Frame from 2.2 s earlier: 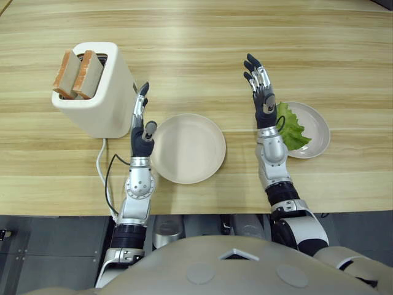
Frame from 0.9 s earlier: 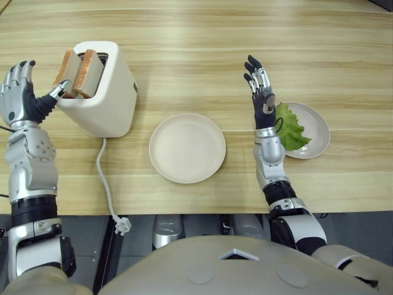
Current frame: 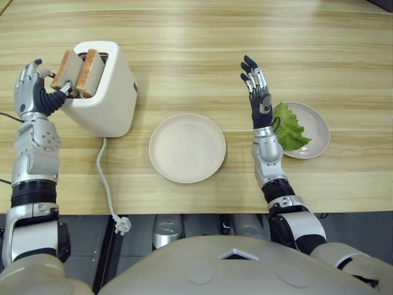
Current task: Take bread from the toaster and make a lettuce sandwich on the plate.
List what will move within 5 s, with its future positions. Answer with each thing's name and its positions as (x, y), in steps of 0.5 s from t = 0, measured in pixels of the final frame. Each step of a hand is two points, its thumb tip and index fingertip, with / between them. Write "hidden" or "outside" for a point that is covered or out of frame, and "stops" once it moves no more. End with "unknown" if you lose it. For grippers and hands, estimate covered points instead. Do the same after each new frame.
white bread slice: (71, 78) (69, 74) (71, 27) (127, 72) (187, 140) (190, 149) stops
white bread slice: (91, 76) (87, 77) (91, 76) (88, 77) (82, 78) stops
green lettuce leaf: (288, 128) (288, 128) (288, 128) (286, 127) (284, 125) (284, 125) (284, 125) (284, 126) (285, 125) (274, 121) (213, 123)
left robot hand: (70, 84)/(53, 75) (68, 82)/(52, 72) (42, 17)/(22, 18) (103, 58)/(90, 56) (177, 127)/(174, 116) (175, 125)/(177, 114) (147, 102)/(140, 83) (142, 100)/(131, 79) (145, 101)/(134, 80) (147, 101)/(136, 79) (142, 95)/(131, 68)
right robot hand: (266, 99)/(246, 56) (266, 99)/(246, 56) (287, 89)/(281, 32) (292, 110)/(297, 59) (291, 140)/(303, 103) (291, 141)/(303, 105) (289, 142)/(300, 110) (290, 141)/(298, 120) (296, 134)/(298, 121) (289, 122)/(288, 111) (233, 120)/(228, 108)

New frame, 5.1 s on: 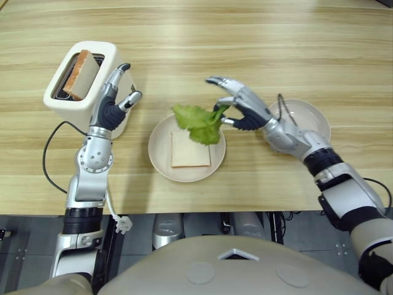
white bread slice: (82, 78) (82, 78) (82, 78) (82, 78) (82, 78) (89, 81) (123, 97) (157, 113) (185, 126) (186, 131) (188, 136)
green lettuce leaf: (200, 123) (186, 142) (188, 144) (186, 146) (186, 146) (186, 146) (188, 145) (189, 145) (190, 145) stops
left robot hand: (141, 94)/(130, 65) (136, 93)/(125, 66) (135, 96)/(124, 69) (134, 98)/(123, 71) (116, 92)/(94, 63) (100, 85)/(65, 56) (129, 95)/(106, 72) (158, 104)/(146, 88) (182, 113)/(179, 102) (184, 116)/(182, 106) (186, 120)/(185, 111)
right robot hand: (222, 120)/(216, 107) (203, 137)/(196, 126) (201, 143)/(193, 124) (202, 133)/(191, 104) (211, 120)/(200, 88) (221, 115)/(211, 81) (229, 117)/(217, 78) (236, 118)/(223, 75) (241, 124)/(225, 77) (234, 145)/(211, 102) (227, 167)/(197, 127)

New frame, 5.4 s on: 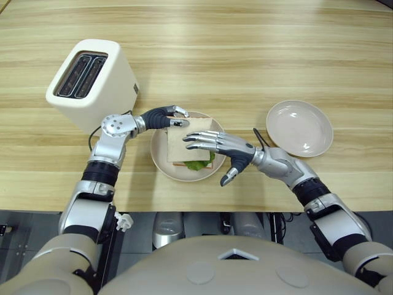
white bread slice: (190, 149) (190, 149) (190, 149) (190, 149) (190, 149) (190, 149) (190, 149) (190, 149) (195, 134) (201, 116) (205, 104)
white bread slice: (189, 140) (191, 142) (193, 146) (193, 147) (195, 148) (195, 143) (195, 141) (195, 141) (198, 129) (202, 115) (207, 102)
green lettuce leaf: (192, 149) (192, 149) (192, 150) (191, 150) (190, 148) (190, 145) (190, 144) (190, 144) (194, 130) (199, 114) (204, 101)
round beige plate: (187, 147) (187, 147) (187, 147) (187, 147) (187, 147) (187, 147) (187, 147) (187, 147) (193, 132) (200, 114) (205, 102)
left robot hand: (188, 123)/(187, 115) (186, 124)/(190, 117) (188, 129)/(192, 122) (186, 112)/(180, 101) (176, 77)/(162, 58) (181, 91)/(168, 66) (176, 126)/(171, 106) (167, 175)/(170, 168) (167, 165)/(172, 160) (169, 142)/(174, 133) (163, 125)/(172, 97)
right robot hand: (222, 184)/(186, 147) (225, 183)/(186, 137) (217, 183)/(185, 143) (207, 182)/(184, 150) (207, 178)/(186, 147) (207, 161)/(185, 121) (215, 168)/(197, 139) (228, 192)/(219, 185) (224, 180)/(218, 177) (219, 158)/(212, 152) (225, 135)/(208, 116)

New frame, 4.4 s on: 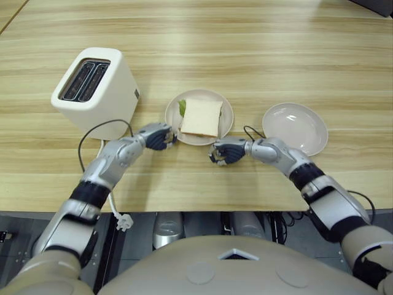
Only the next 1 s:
white bread slice: (200, 119) (204, 106) (209, 94)
white bread slice: (201, 117) (206, 105) (211, 92)
green lettuce leaf: (198, 116) (203, 104) (208, 91)
round beige plate: (199, 117) (204, 104) (209, 92)
left robot hand: (170, 145)/(174, 141) (164, 128)/(172, 104) (158, 111)/(170, 68)
right robot hand: (217, 163)/(212, 160) (224, 140)/(209, 123) (231, 116)/(206, 87)

